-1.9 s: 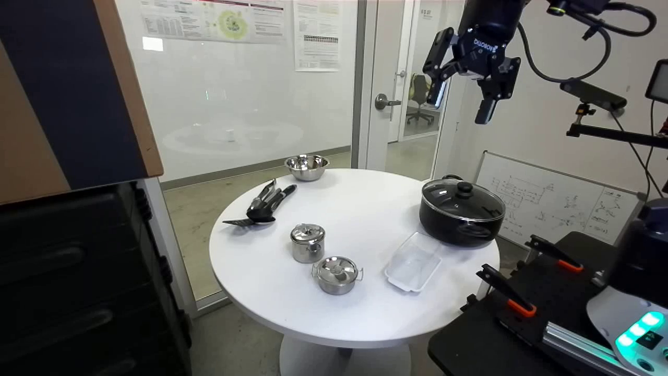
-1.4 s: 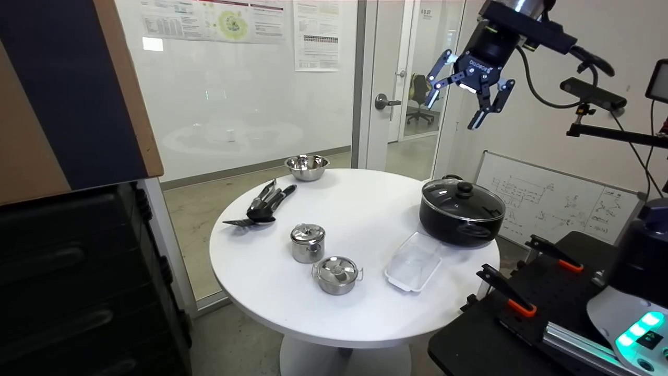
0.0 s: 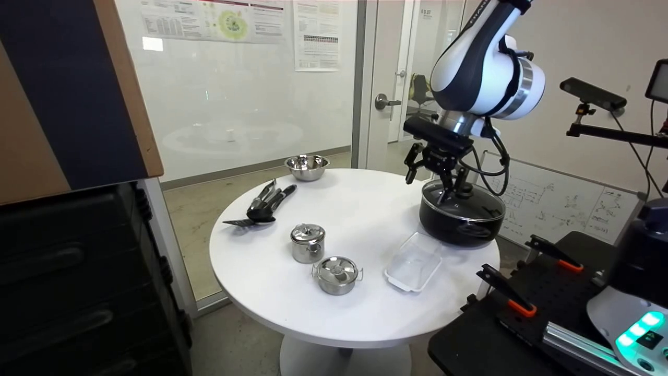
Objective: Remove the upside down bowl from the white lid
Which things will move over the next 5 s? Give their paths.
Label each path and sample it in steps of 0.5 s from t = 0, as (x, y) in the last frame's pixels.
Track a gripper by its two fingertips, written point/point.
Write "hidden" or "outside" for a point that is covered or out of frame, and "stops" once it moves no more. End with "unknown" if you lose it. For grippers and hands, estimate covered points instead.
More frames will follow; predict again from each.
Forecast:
gripper: (437, 202)/(409, 184) (443, 217)/(411, 202) (449, 238)/(416, 225) (445, 246)/(411, 234) (436, 246)/(403, 235) (432, 248)/(400, 238) stops

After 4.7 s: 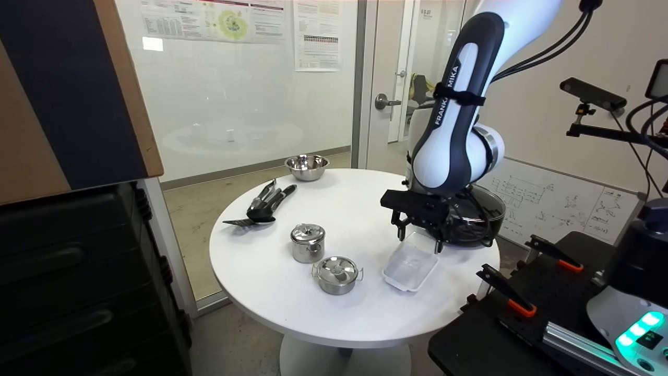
clear plastic bowl: (412, 260) (412, 260) (413, 260) (414, 261) (415, 262) (413, 261) (411, 255) (413, 244) (416, 234) (401, 217) (385, 207)
gripper: (434, 252)/(402, 240) (435, 252)/(402, 240) (435, 252)/(402, 240) (436, 253)/(403, 242) (435, 256)/(403, 244) (434, 258)/(405, 246) (427, 252)/(400, 239) (439, 245)/(411, 230) (436, 234)/(410, 219) (420, 217)/(397, 201) (401, 208)/(382, 193)

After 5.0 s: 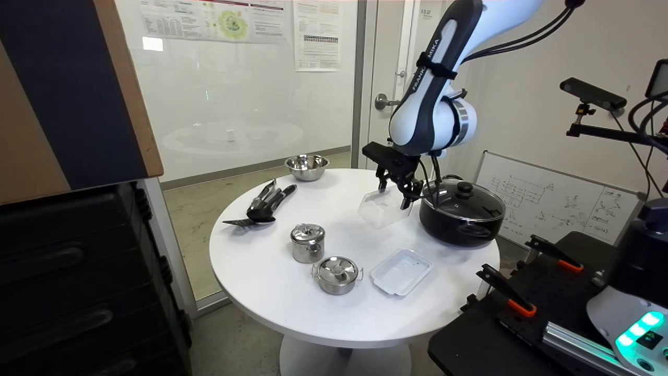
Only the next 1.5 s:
clear plastic bowl: (385, 207) (379, 222) (378, 232) (378, 236)
gripper: (401, 208)/(382, 193) (397, 221)/(378, 209) (394, 230)/(374, 217) (390, 226)/(370, 213)

